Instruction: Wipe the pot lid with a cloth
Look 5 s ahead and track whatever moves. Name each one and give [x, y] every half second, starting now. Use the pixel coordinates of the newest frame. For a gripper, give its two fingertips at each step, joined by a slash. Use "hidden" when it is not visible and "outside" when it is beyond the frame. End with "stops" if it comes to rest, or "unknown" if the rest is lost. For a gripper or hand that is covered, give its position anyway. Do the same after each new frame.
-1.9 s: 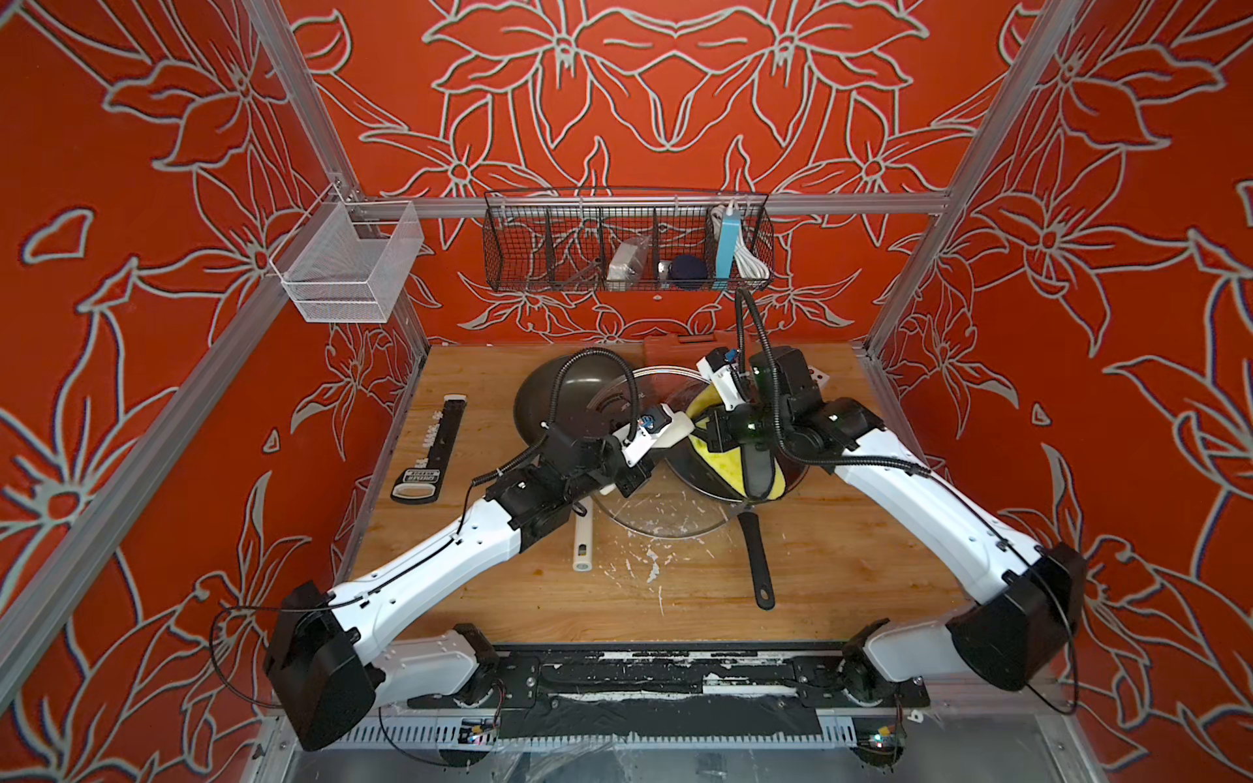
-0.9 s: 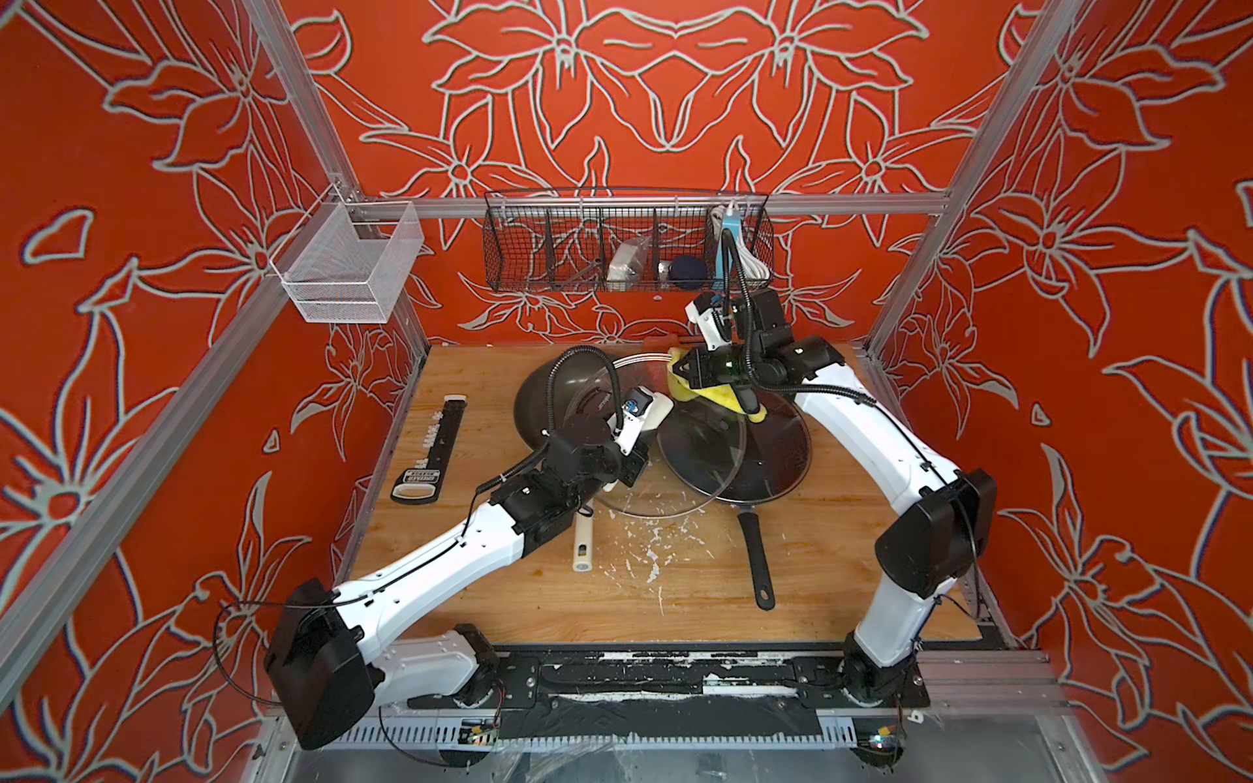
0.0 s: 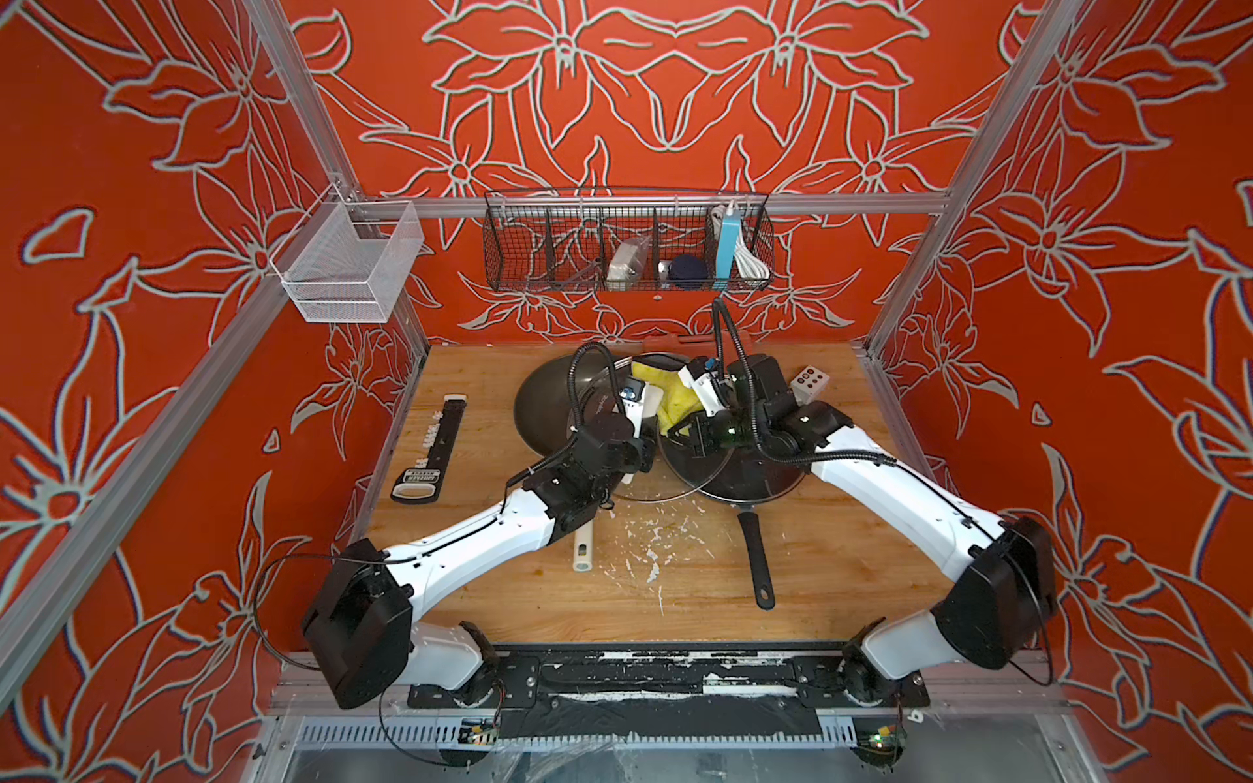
glass lid with white handle: [658, 425] [654, 413] [650, 405] [646, 401] [648, 403] [656, 400] [658, 401] [648, 398] [641, 408] [617, 411] [595, 397]
yellow and gray cloth: [670, 393] [675, 409] [673, 397] [687, 391] [705, 378] [691, 384] [687, 395] [692, 383] [700, 381] [687, 372] [720, 478]
robot's left gripper: [633, 410]/[654, 416] [632, 400]/[652, 406] [627, 395]/[649, 399] [626, 393]/[648, 396] [625, 394]/[647, 397] [633, 390]/[655, 392] [636, 389]/[657, 390] [625, 388]/[646, 388] [617, 401]/[639, 402] [595, 397]/[617, 399] [571, 385]/[593, 386]
robot's right gripper: [669, 435]/[671, 434] [662, 463]/[664, 462] [662, 447]/[663, 447] [659, 387]/[661, 387] [672, 349]/[674, 349] [662, 406]/[664, 406] [660, 451]/[662, 451] [661, 410]/[663, 410] [671, 354]/[673, 354] [701, 364]/[704, 364] [738, 433]/[740, 432]

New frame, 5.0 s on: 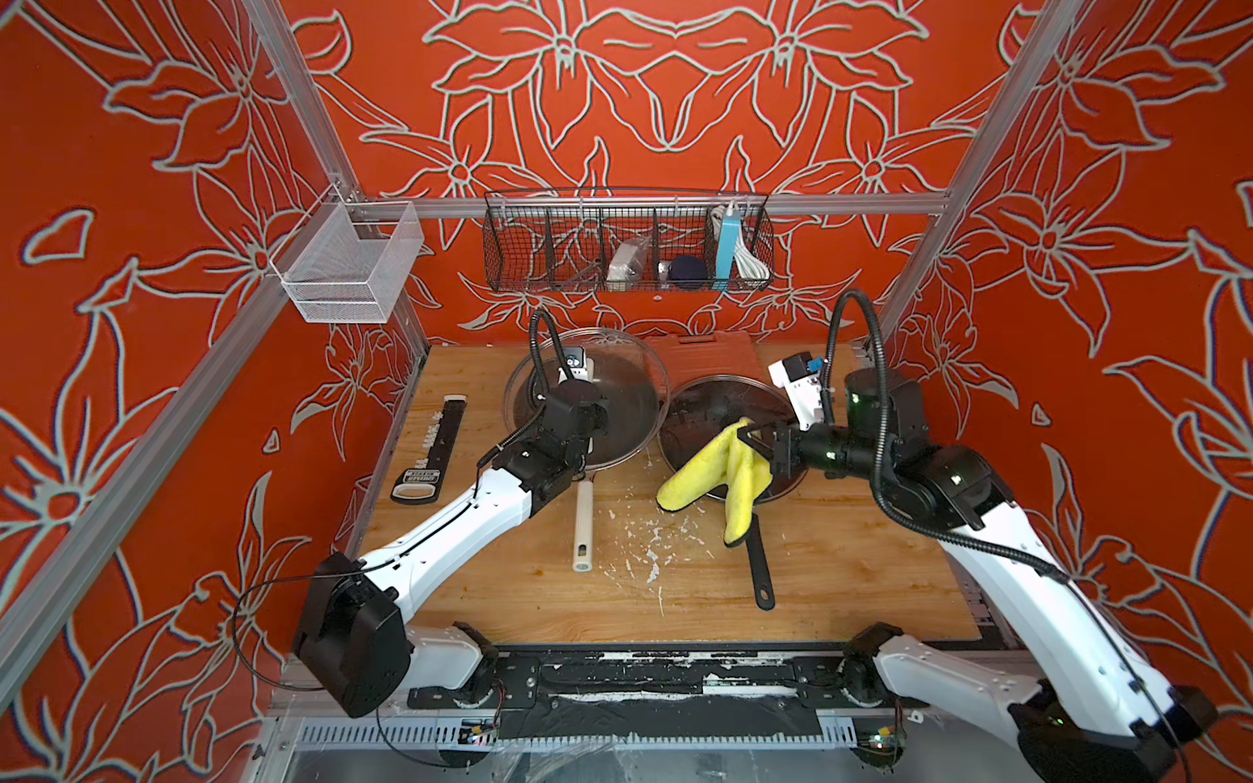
yellow and gray cloth: [720, 478] [701, 544] [682, 544] stops
robot's left gripper: [571, 385]/[593, 386] [577, 392]/[597, 393] [571, 391]/[591, 391] [573, 396]/[592, 397] [578, 392]/[596, 394] [577, 389]/[596, 391] [575, 391]/[594, 393] [575, 393]/[593, 394] [570, 379]/[606, 379] [548, 381]/[590, 376] [533, 437]/[576, 432]
robot's right gripper: [738, 433]/[740, 432] [708, 514]/[710, 513] [667, 527]/[691, 512] [687, 500]/[730, 479] [713, 507]/[759, 485] [715, 513]/[761, 491] [716, 512]/[762, 490] [719, 513]/[765, 492] [720, 513]/[767, 492] [726, 483]/[777, 467] [732, 427]/[784, 419]

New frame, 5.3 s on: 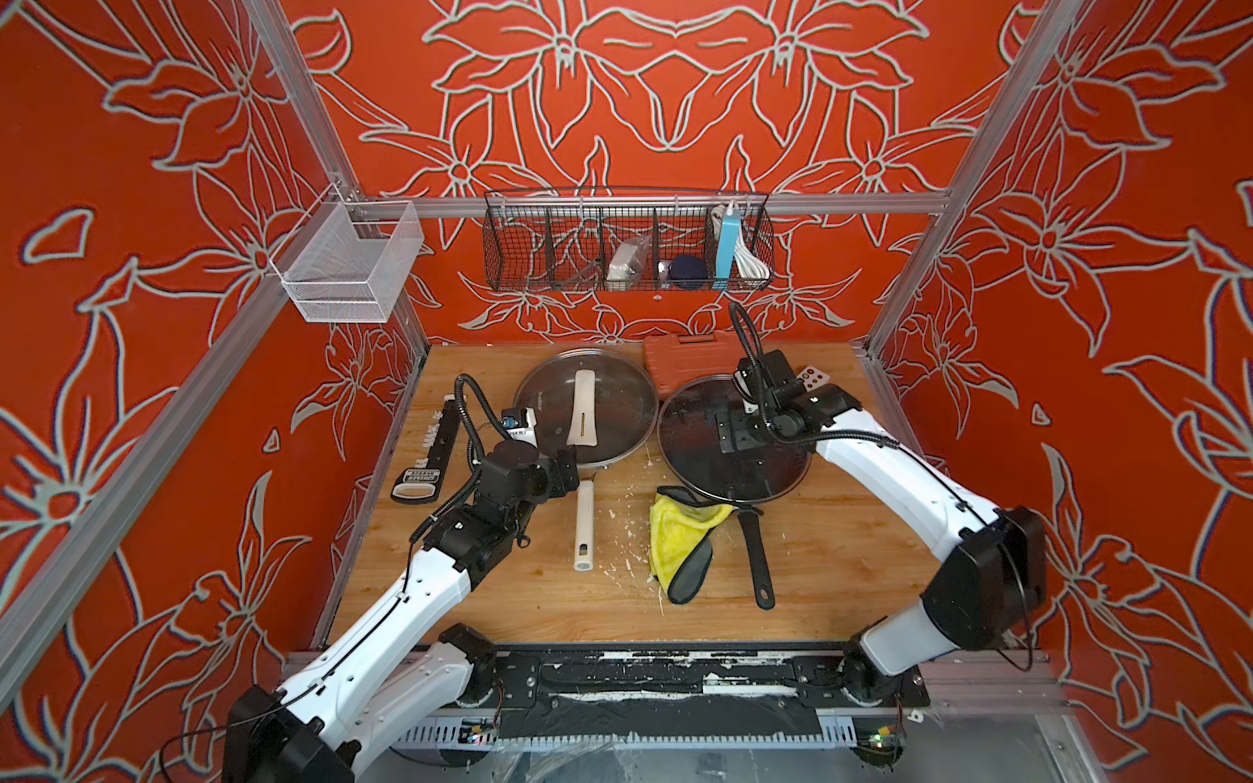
glass lid with black knob: [734, 437] [734, 437] [734, 437] [733, 437] [732, 437] [732, 437] [732, 437] [734, 432] [738, 420] [756, 420] [765, 434]
robot's left gripper: [531, 453]/[574, 449] [533, 453]/[575, 448] [532, 452]/[574, 447] [533, 452]/[575, 448] [533, 452]/[575, 448] [535, 453]/[577, 449] [536, 453]/[578, 449] [536, 453]/[579, 450] [544, 452]/[586, 452] [581, 471]/[621, 484] [604, 503]/[640, 524]
robot's right gripper: [722, 434]/[770, 426] [722, 442]/[764, 435] [721, 436]/[755, 431] [726, 433]/[746, 430] [729, 432]/[746, 430] [731, 431]/[747, 429] [731, 430]/[748, 428] [731, 427]/[747, 425] [738, 418]/[754, 414] [760, 412]/[777, 404] [774, 425]/[789, 416]

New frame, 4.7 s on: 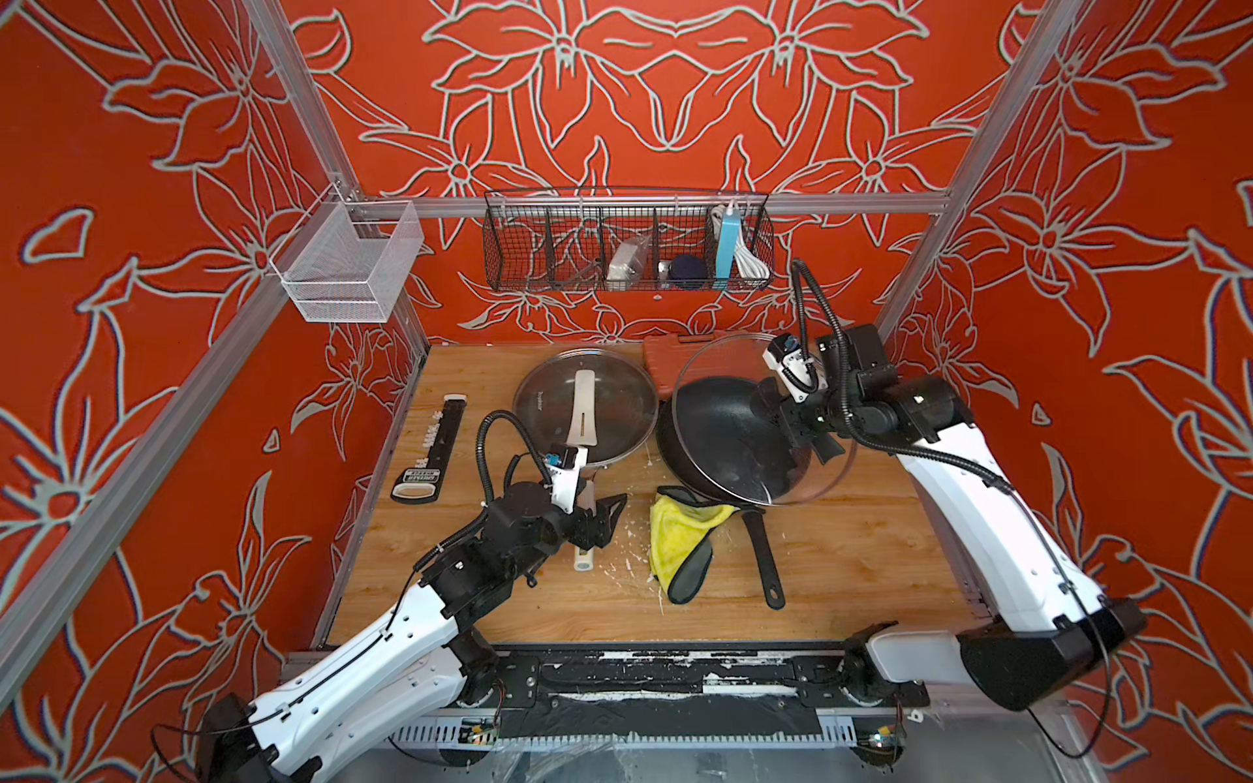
yellow and gray cloth: [685, 542] [685, 542] [685, 542] [684, 541] [675, 532] [650, 521] [644, 502] [657, 476] [669, 454] [676, 443] [673, 426]
glass lid with black knob: [764, 421] [767, 440] [774, 446] [776, 447] [780, 449] [775, 449] [760, 441] [740, 429] [723, 420] [718, 426] [704, 433]
robot's left gripper: [587, 482]/[625, 498] [619, 518]/[654, 544] [633, 518]/[671, 543] [645, 519]/[674, 536] [657, 525]/[659, 526] [636, 498]/[637, 500] [604, 466]/[605, 468] [641, 453]/[642, 454] [655, 413]/[656, 415] [669, 400]/[669, 402] [677, 382]/[677, 384]
robot's right gripper: [769, 417]/[786, 408] [775, 441]/[790, 433] [785, 445]/[800, 436] [788, 445]/[803, 437] [792, 449]/[808, 441] [796, 449]/[812, 441] [762, 439]/[773, 431] [758, 426]/[766, 416] [753, 431]/[760, 421] [750, 436]/[755, 425] [734, 448]/[737, 436]

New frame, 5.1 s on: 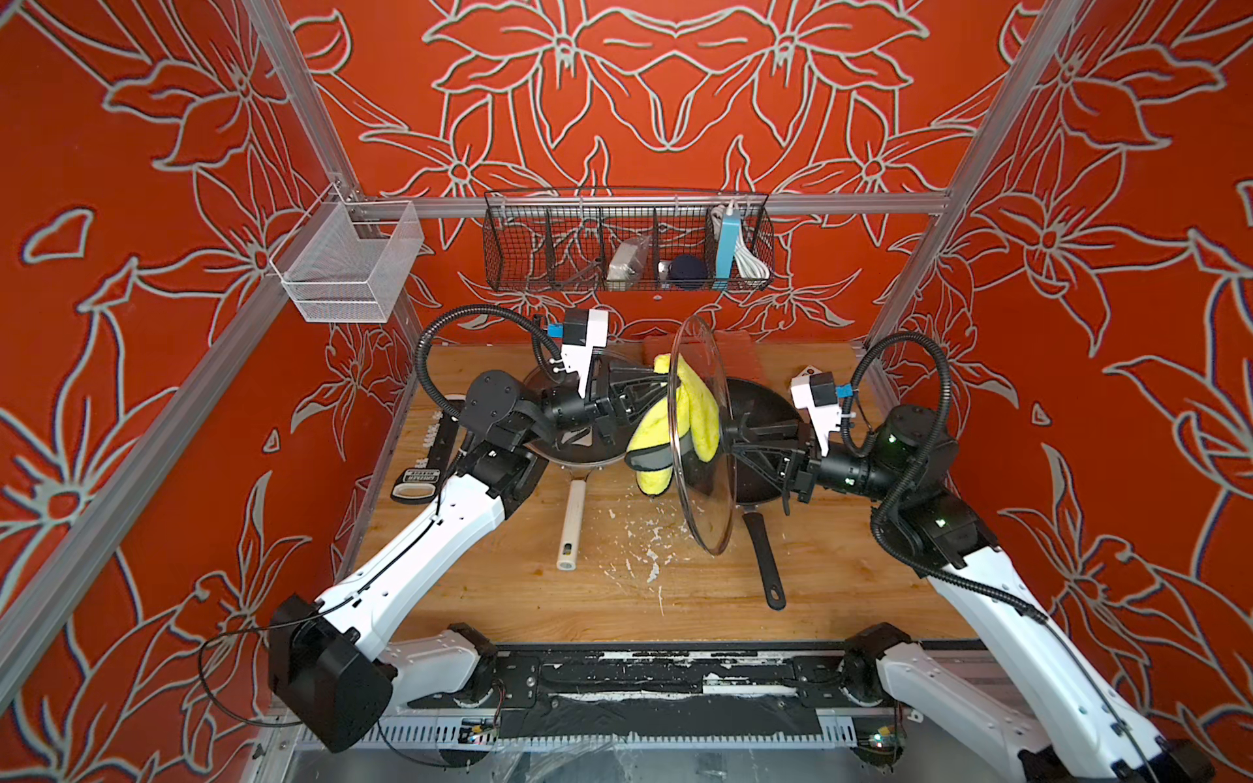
yellow and gray cloth: [671, 423] [670, 402] [670, 391] [671, 393] [675, 413] [665, 419] [654, 425] [649, 403] [646, 374] [643, 345] [648, 363]
glass lid with black knob: [701, 435] [690, 419] [679, 398] [670, 372] [668, 354] [667, 349] [666, 344] [662, 351] [657, 363] stops
robot's left gripper: [679, 378]/[679, 380] [688, 364]/[688, 365] [691, 343]/[691, 344] [693, 350]/[693, 351] [689, 383]/[690, 384] [680, 406]/[680, 407] [666, 402]/[666, 403] [650, 356]/[650, 358] [638, 302]/[638, 303] [646, 286]/[646, 287] [658, 310]/[658, 310]
robot's right gripper: [732, 449]/[736, 436] [727, 445]/[730, 433] [709, 412]/[713, 401] [701, 389]/[706, 376] [699, 371]/[705, 359] [698, 346]/[703, 335] [696, 352]/[700, 341] [695, 368]/[698, 357] [689, 378]/[691, 367] stops

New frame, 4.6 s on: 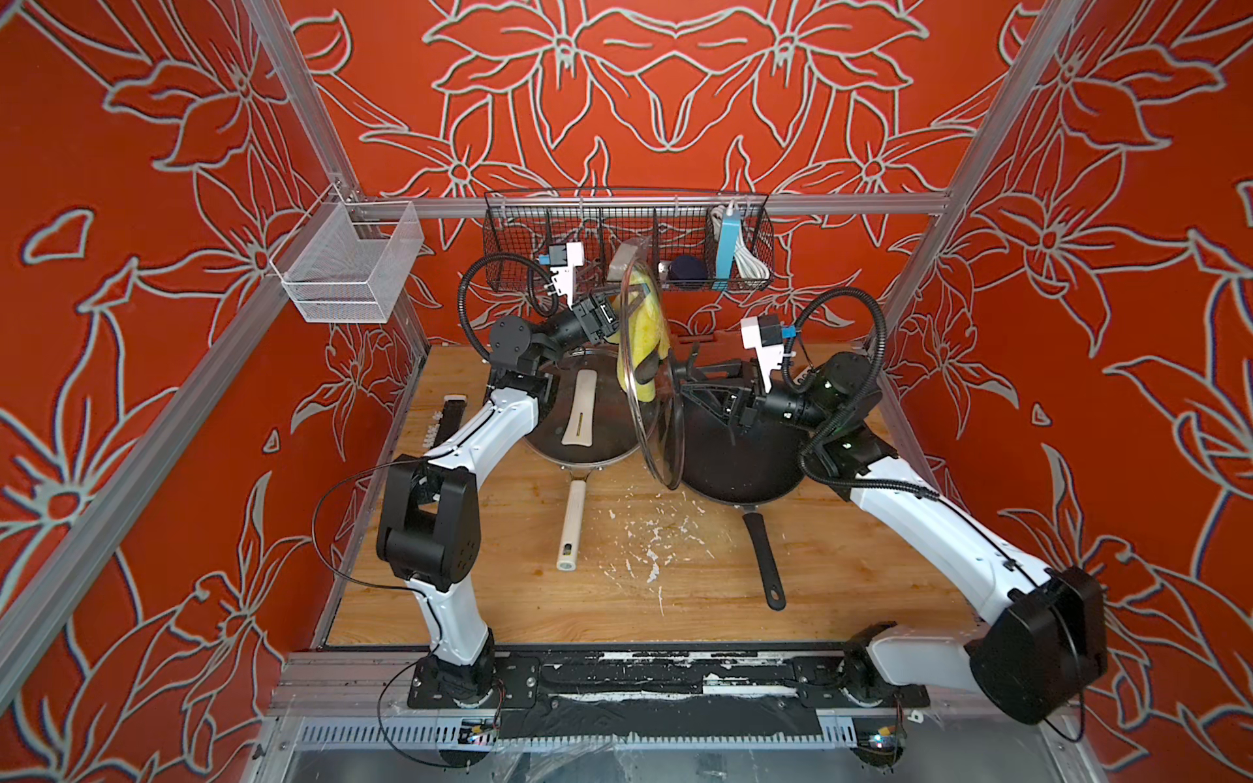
yellow and gray cloth: [642, 339] [650, 370] [657, 401] [654, 426] [644, 447] [636, 425] [629, 372] [641, 368] [646, 390] [643, 422] [635, 404]
robot's left gripper: [647, 289]/[647, 289] [663, 320]/[663, 320] [679, 370]/[679, 370] [677, 420]/[677, 420] [661, 434]/[661, 435] [627, 383]/[627, 384] [629, 324]/[629, 325] [641, 319]/[641, 319] [661, 347]/[661, 348] [669, 392]/[668, 392] [646, 382]/[645, 383]

